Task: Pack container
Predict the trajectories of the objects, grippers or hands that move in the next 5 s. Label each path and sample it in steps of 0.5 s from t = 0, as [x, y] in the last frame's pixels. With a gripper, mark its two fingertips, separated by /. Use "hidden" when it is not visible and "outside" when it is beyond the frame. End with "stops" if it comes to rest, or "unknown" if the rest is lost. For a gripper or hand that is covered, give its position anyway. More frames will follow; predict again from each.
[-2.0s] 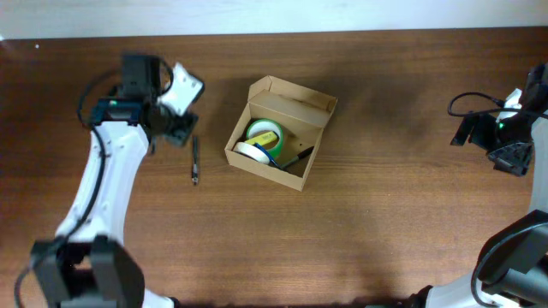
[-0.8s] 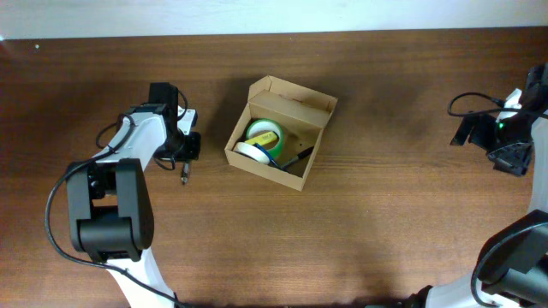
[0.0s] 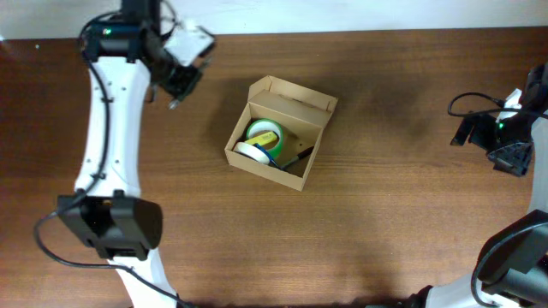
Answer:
black pen: [190, 83] [256, 120] [283, 135] [283, 134] [287, 132] [292, 127] [293, 126] [291, 124] [289, 121] stops
robot's left gripper: [198, 83]/[198, 83] [279, 127]/[279, 127] [283, 137]/[283, 138] [282, 134]/[282, 134] [285, 123]/[281, 142] [258, 57]/[267, 101] [97, 28]/[146, 43] [126, 84]/[149, 79] [142, 99]/[156, 95] [185, 83]/[190, 82] [230, 107]/[230, 107]
robot's right gripper: [453, 144]/[492, 166] [453, 144]/[492, 166] [452, 146]/[492, 168] [451, 150]/[490, 172] [451, 151]/[490, 173] [440, 136]/[469, 157] [407, 121]/[407, 121] [363, 106]/[363, 106] [326, 116]/[326, 116] [327, 112]/[327, 112] [329, 112]/[329, 112]

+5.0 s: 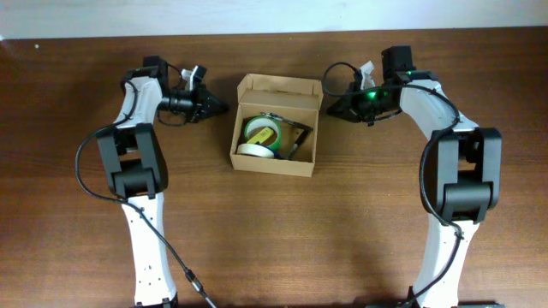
cardboard box: [277, 125] [277, 124] [269, 114] [267, 118] [268, 133] [269, 141] stops
robot's left gripper: [230, 107]/[230, 107] [255, 105]/[255, 105] [256, 90]/[256, 90] [244, 75]/[244, 75] [241, 85]/[241, 85] [240, 103]/[240, 103] [211, 114]/[211, 114] [224, 126]/[226, 126] [233, 151]/[235, 152] [233, 153]/[240, 156] [223, 128]/[243, 135]
robot's right gripper: [329, 112]/[329, 112] [326, 113]/[326, 113] [311, 89]/[311, 89] [306, 81]/[306, 81] [311, 87]/[311, 87] [316, 104]/[316, 104] [317, 126]/[317, 126] [314, 127]/[314, 127] [307, 139]/[307, 139] [305, 147]/[305, 147] [320, 122]/[320, 122]

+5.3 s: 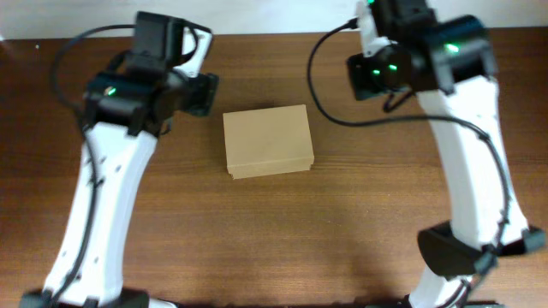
robot's left gripper: [177, 79]/[211, 89] [88, 104]/[140, 107] [101, 135]/[158, 137] [101, 135]/[158, 137] [101, 134]/[158, 136] [100, 134]/[157, 136] [100, 134]/[157, 136] [100, 134]/[157, 136] [60, 113]/[129, 107] [97, 166]/[152, 154] [109, 195]/[158, 182]
robot's right gripper: [365, 79]/[365, 79] [464, 127]/[467, 127] [441, 196]/[506, 192] [441, 196]/[506, 192] [460, 163]/[527, 168] [416, 185]/[464, 191] [403, 195]/[448, 198] stops

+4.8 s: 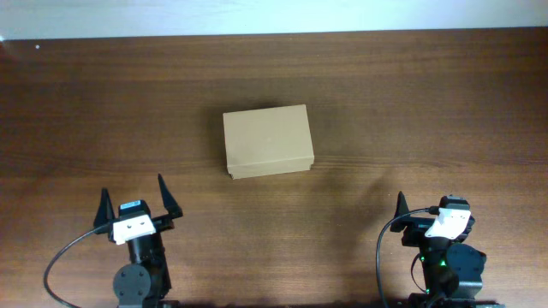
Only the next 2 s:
robot's left gripper: [108, 188]/[159, 175] [115, 200]/[162, 188] stops

